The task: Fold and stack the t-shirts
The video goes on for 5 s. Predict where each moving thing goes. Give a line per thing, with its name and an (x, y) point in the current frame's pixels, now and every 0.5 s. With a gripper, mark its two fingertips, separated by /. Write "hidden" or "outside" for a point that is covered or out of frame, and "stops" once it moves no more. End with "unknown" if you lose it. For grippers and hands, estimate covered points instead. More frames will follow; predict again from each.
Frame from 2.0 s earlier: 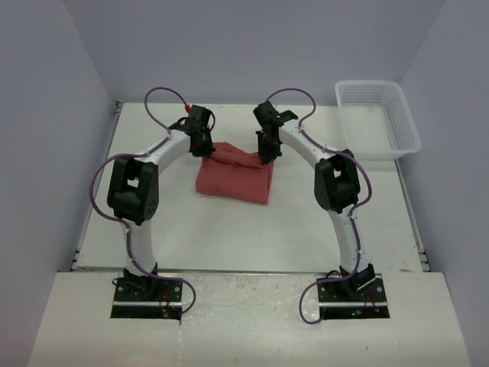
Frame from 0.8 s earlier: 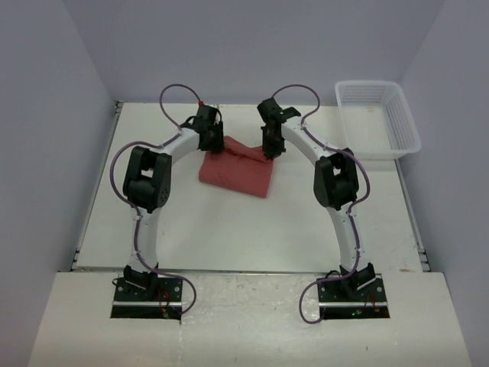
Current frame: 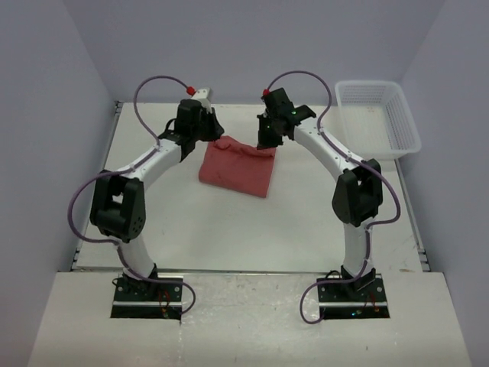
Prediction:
red t-shirt: (237, 167) (237, 167) (237, 171) (235, 191) (234, 210) stops
robot's left gripper: (223, 131)/(223, 131) (224, 154)/(224, 154) (222, 170)/(222, 170) (222, 190)/(222, 190) (220, 216)/(220, 216) (226, 192)/(226, 192) (244, 199)/(244, 199) (252, 196)/(252, 196) (242, 182)/(242, 182) (223, 173)/(223, 173) (219, 186)/(219, 186)
robot's right gripper: (259, 148)/(259, 148) (241, 164)/(241, 164) (248, 185)/(248, 185) (250, 202)/(250, 202) (250, 225)/(250, 225) (254, 214)/(254, 214) (258, 215)/(258, 215) (256, 228)/(256, 228) stops

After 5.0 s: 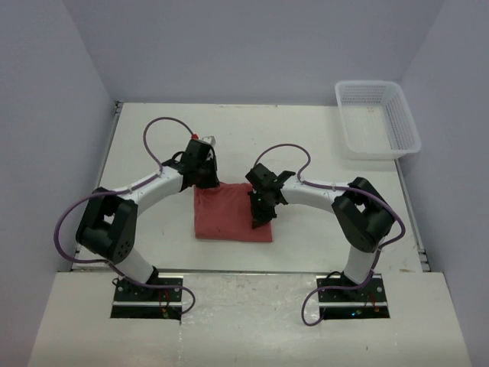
robot's left gripper: (219, 184)/(219, 184) (215, 188)/(215, 188) (206, 186)/(206, 186) (202, 172)/(202, 172) (209, 204)/(209, 204) (204, 213)/(204, 213) (203, 226)/(203, 226) (195, 211)/(195, 211) (189, 203)/(197, 201) (184, 208)/(200, 201) (182, 215)/(200, 209)
robot's right gripper: (253, 226)/(253, 226) (253, 227)/(253, 227) (248, 226)/(248, 226) (244, 203)/(244, 203) (257, 185)/(257, 185) (258, 193)/(258, 193) (258, 189)/(258, 189) (257, 189)/(257, 189) (257, 173)/(262, 173) (268, 190)/(275, 190) (268, 202)/(275, 202)

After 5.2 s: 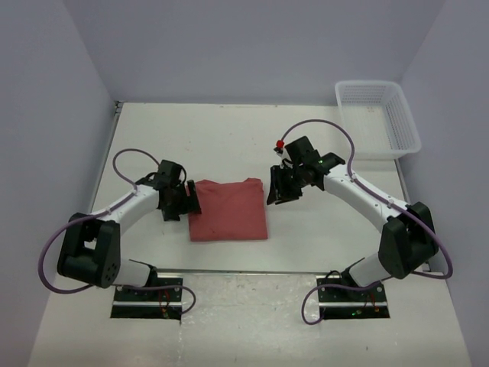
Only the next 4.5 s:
red t-shirt: (228, 211) (230, 210) (231, 208) (215, 190) (195, 159) (171, 136) (158, 127) stops
robot's left gripper: (180, 218)/(200, 211) (201, 208)/(215, 201) (209, 206)/(209, 206) (192, 179)/(192, 179) (174, 147)/(175, 147) (147, 117)/(147, 117) (135, 118)/(136, 118) (125, 119)/(136, 119) (107, 92)/(133, 91) (150, 96)/(150, 96)
robot's right gripper: (268, 202)/(274, 202) (269, 202)/(276, 201) (269, 199)/(275, 199) (275, 208)/(279, 208) (276, 215)/(280, 214) (271, 221)/(274, 221) (270, 224)/(273, 223) (272, 223)/(274, 223) (272, 229)/(274, 228) (281, 224)/(281, 224)

